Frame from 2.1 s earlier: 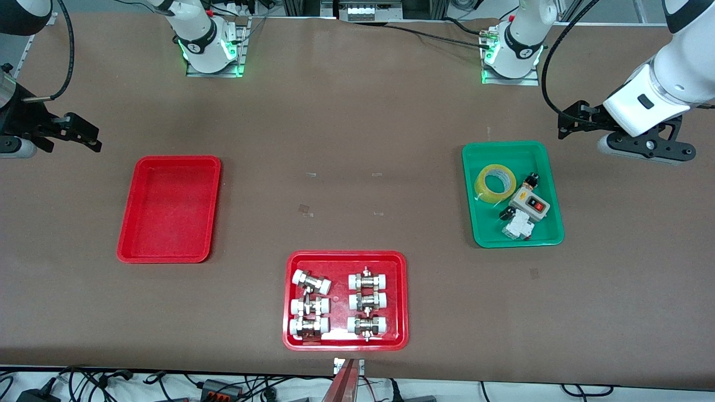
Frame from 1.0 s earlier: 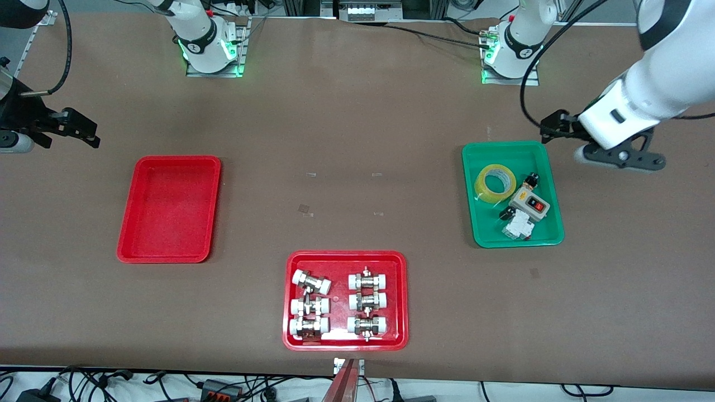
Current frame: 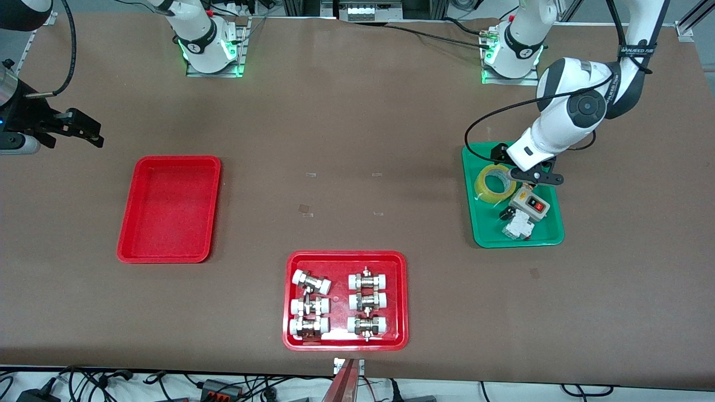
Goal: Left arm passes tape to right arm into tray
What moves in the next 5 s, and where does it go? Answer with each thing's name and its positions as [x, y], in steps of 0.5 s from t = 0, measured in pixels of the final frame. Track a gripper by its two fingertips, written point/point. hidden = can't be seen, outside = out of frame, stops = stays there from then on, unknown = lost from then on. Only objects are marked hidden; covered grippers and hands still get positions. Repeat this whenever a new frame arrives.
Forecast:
yellow tape roll: [495, 183] [495, 183] [495, 183] [495, 182] [496, 179] [497, 176] [490, 166] [474, 145] [428, 146] [366, 158] [315, 168]
robot's left gripper: [496, 163]/[527, 167] [495, 169]/[524, 172] [494, 173]/[521, 175] [497, 175]/[514, 176] [499, 177]/[512, 178] [505, 180]/[511, 180] [512, 164]/[519, 164] [498, 138]/[507, 138] [428, 147]/[436, 148] [363, 160]/[371, 160] [328, 168]/[335, 167]
robot's right gripper: [56, 144]/[100, 144] [57, 145]/[101, 144] [57, 145]/[101, 144] [57, 145]/[101, 144] [57, 145]/[101, 144] [57, 145]/[101, 144] [59, 145]/[103, 144] [62, 145]/[105, 145] [83, 144]/[122, 142] [157, 161]/[187, 155] [214, 167]/[237, 159]

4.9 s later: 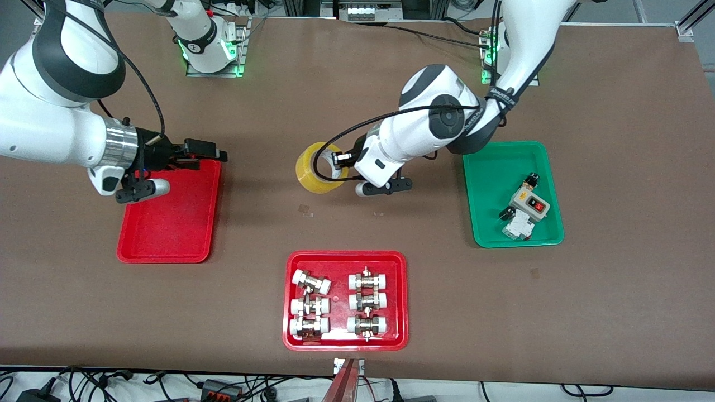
yellow tape roll: [322, 168] [300, 169] [291, 175] [285, 177] [284, 178] [284, 178] [284, 179] [283, 179] [253, 195] [202, 212] [183, 205]
robot's left gripper: [335, 166]/[342, 165] [314, 166]/[321, 164] [304, 171]/[311, 169] [296, 172]/[303, 170] [296, 173]/[303, 171] [297, 173]/[303, 171] [296, 174]/[304, 171] [296, 185]/[323, 175] [362, 188]/[395, 181] [461, 178]/[495, 168] [527, 161]/[569, 159]
robot's right gripper: [201, 166]/[226, 157] [234, 173]/[252, 168] [249, 174]/[267, 165] [262, 173]/[280, 163] [259, 175]/[276, 165] [262, 175]/[276, 167] [266, 173]/[276, 167] [266, 174]/[276, 168] [241, 191]/[250, 189] [178, 206]/[181, 207] [158, 200]/[158, 200]

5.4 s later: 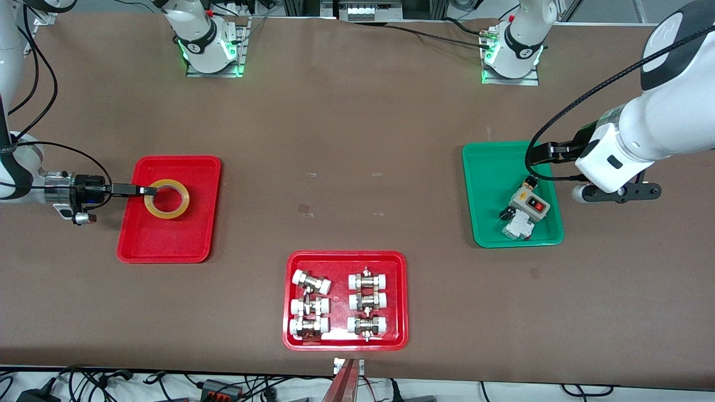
robot's left gripper: [531, 161]/[574, 159] [530, 157]/[572, 156] [565, 159]/[611, 158] stops
robot's right gripper: [157, 192]/[157, 191] [158, 196]/[158, 194] [161, 199]/[162, 197] [162, 201]/[167, 197] [151, 205]/[164, 197] [117, 205]/[140, 197] [78, 190]/[113, 188] [31, 182]/[74, 181] [32, 192]/[77, 194] [19, 187]/[66, 190] [31, 167]/[77, 169]

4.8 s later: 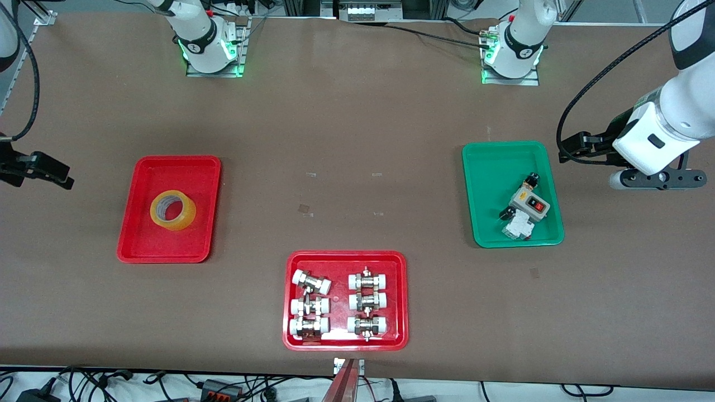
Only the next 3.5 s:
robot's right gripper: [23, 182]/[69, 185] [38, 151]/[83, 153] [41, 149]/[86, 150] [43, 148]/[87, 149] [46, 149]/[90, 149] [44, 143]/[89, 144] stops

